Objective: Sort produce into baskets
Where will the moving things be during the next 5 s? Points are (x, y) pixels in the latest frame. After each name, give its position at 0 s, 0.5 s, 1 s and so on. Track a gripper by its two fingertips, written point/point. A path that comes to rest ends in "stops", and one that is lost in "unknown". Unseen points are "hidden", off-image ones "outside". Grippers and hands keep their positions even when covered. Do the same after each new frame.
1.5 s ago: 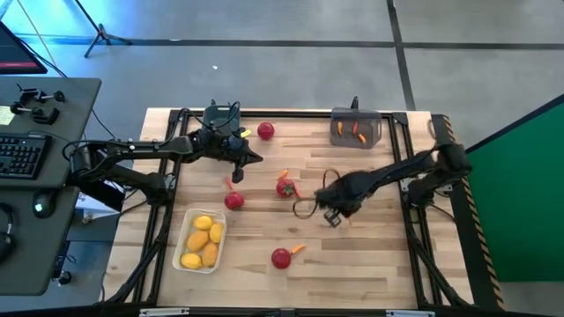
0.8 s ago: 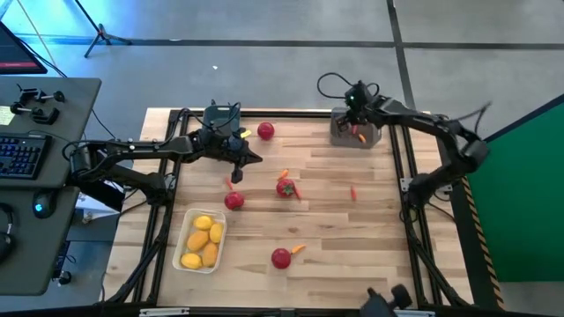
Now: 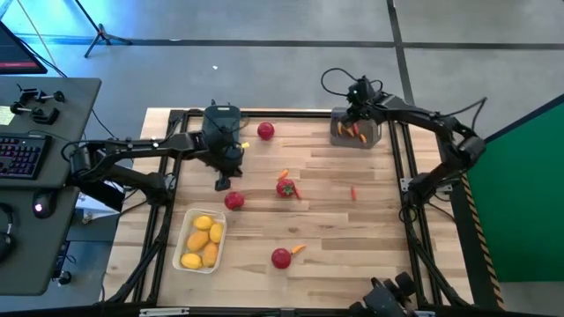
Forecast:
red chili pepper: (228, 183) (229, 181) (231, 179) (232, 177) (255, 164) (278, 147) (286, 139) (291, 134) (297, 132) (308, 142) (314, 138)
robot's left gripper: (242, 174)/(242, 176) (232, 177)/(230, 184) (227, 179)/(225, 184) (228, 177)/(228, 177) (251, 168)/(251, 168) (278, 149)/(278, 149) (292, 139)/(292, 139) (295, 135)/(295, 135) (298, 138)/(298, 138) (309, 145)/(309, 145) (314, 145)/(314, 145)
robot's right gripper: (352, 112)/(359, 107) (350, 108)/(357, 103) (347, 110)/(354, 104) (350, 103)/(358, 97) (332, 114)/(338, 106) (316, 129)/(320, 121) (315, 131)/(319, 124) (312, 134)/(317, 124) (311, 136)/(316, 124) (311, 138)/(314, 128) (312, 136)/(312, 133)

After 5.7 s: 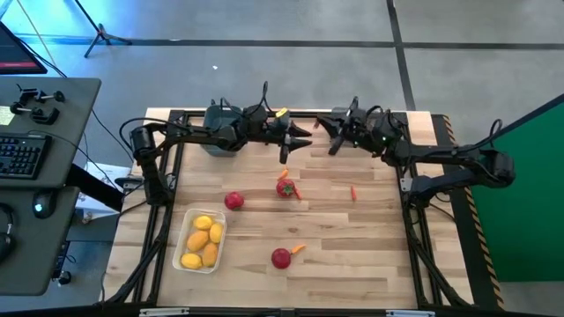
red chili pepper: (317, 122) (347, 123) stops
red chili pepper: (297, 193) (297, 193) (297, 193) (297, 193) (297, 193) (297, 193) (297, 193) hidden hidden (352, 126) (347, 126)
robot's left gripper: (312, 135)/(312, 142) (303, 139)/(304, 145) (304, 137)/(305, 143) (304, 135)/(305, 141) (302, 132)/(303, 136) (291, 137)/(291, 137) (290, 136)/(290, 137) (289, 133)/(289, 133) (289, 134)/(289, 134) (290, 144)/(290, 144) (290, 153)/(290, 153)
robot's right gripper: (317, 115)/(317, 115) (352, 109)/(352, 109) (355, 118)/(355, 118) (349, 115)/(358, 112) (319, 165)/(325, 156) (305, 194)/(311, 185) (295, 201)/(299, 193) (307, 190)/(307, 189) (340, 147)/(340, 147) (358, 130)/(358, 130) (356, 128)/(360, 126)

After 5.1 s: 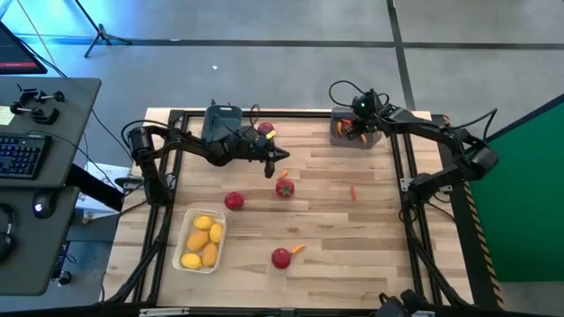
orange chili pepper: (298, 248) (298, 248) (298, 248) (298, 248) (298, 248) (316, 206) (334, 163) (349, 129) hidden hidden (355, 131)
robot's right gripper: (353, 126)/(360, 122) (355, 149)/(364, 143) (319, 209)/(319, 198) (305, 242)/(304, 232) (301, 253)/(299, 247) (312, 216)/(312, 216) (344, 139)/(344, 139) (352, 128)/(352, 128) (350, 123)/(357, 120) (352, 131)/(353, 131) (350, 165)/(351, 165)

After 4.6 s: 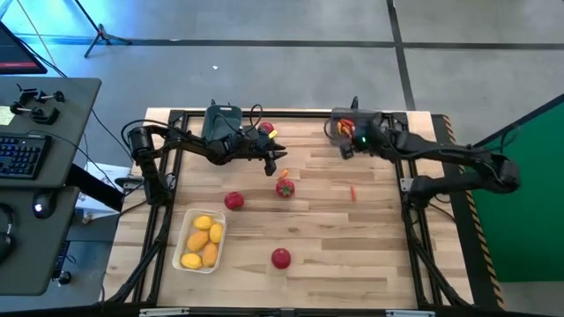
red chili pepper: (353, 193) (353, 193) (353, 193) (353, 193) (352, 178) (349, 152) (345, 127) (347, 127) (349, 127) (350, 127) hidden
orange chili pepper: (283, 174) (283, 174) (283, 174) (283, 174) (283, 174) (283, 174) (283, 174) (283, 173) (284, 172) (284, 169) (286, 163)
robot's left gripper: (286, 149)/(288, 153) (287, 150)/(288, 154) (287, 151)/(288, 155) (287, 152)/(288, 156) (285, 151)/(286, 155) (280, 160)/(281, 165) (278, 172)/(279, 177) (279, 172)/(280, 177) (281, 173)/(282, 179) (280, 168)/(280, 168) (285, 155)/(285, 155)
robot's right gripper: (352, 138)/(353, 138) (353, 171)/(353, 171) (353, 193)/(363, 190) (349, 194)/(354, 192) (347, 163)/(348, 162) (347, 122)/(347, 122) (347, 120)/(352, 117) (343, 120)/(353, 115) (342, 118)/(351, 112) (341, 112)/(348, 107) (302, 142)/(305, 134)

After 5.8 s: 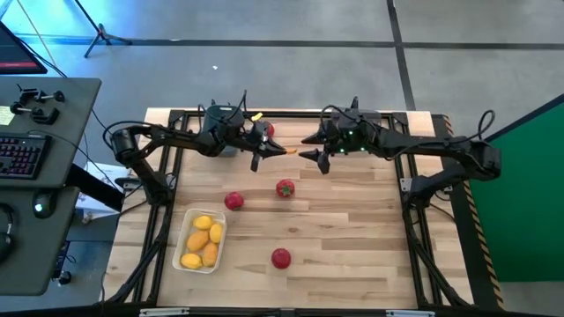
orange chili pepper: (289, 151) (293, 154) (293, 150) (309, 143) (329, 136) (349, 129) stops
robot's left gripper: (287, 152)/(287, 152) (290, 154)/(290, 154) (291, 149)/(291, 150) (291, 146)/(291, 150) (291, 147)/(290, 151) (290, 148)/(290, 153) (288, 148)/(288, 153) (271, 129)/(272, 132) (267, 116)/(271, 129) (262, 118)/(267, 130) (264, 123)/(268, 135)
robot's right gripper: (300, 154)/(302, 144) (294, 158)/(296, 146) (295, 150)/(296, 148) (302, 144)/(302, 144) (343, 130)/(343, 130) (356, 127)/(356, 127) (357, 131)/(362, 129) (345, 129)/(355, 124) stops

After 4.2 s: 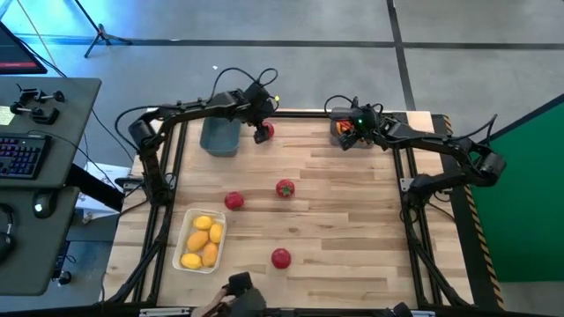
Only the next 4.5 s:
robot's left gripper: (264, 117)/(269, 130) (264, 120)/(268, 132) (264, 124)/(267, 135) (265, 129)/(267, 137) (265, 127)/(266, 135) (266, 125)/(267, 130) (262, 118)/(265, 130) (260, 119)/(264, 130) stops

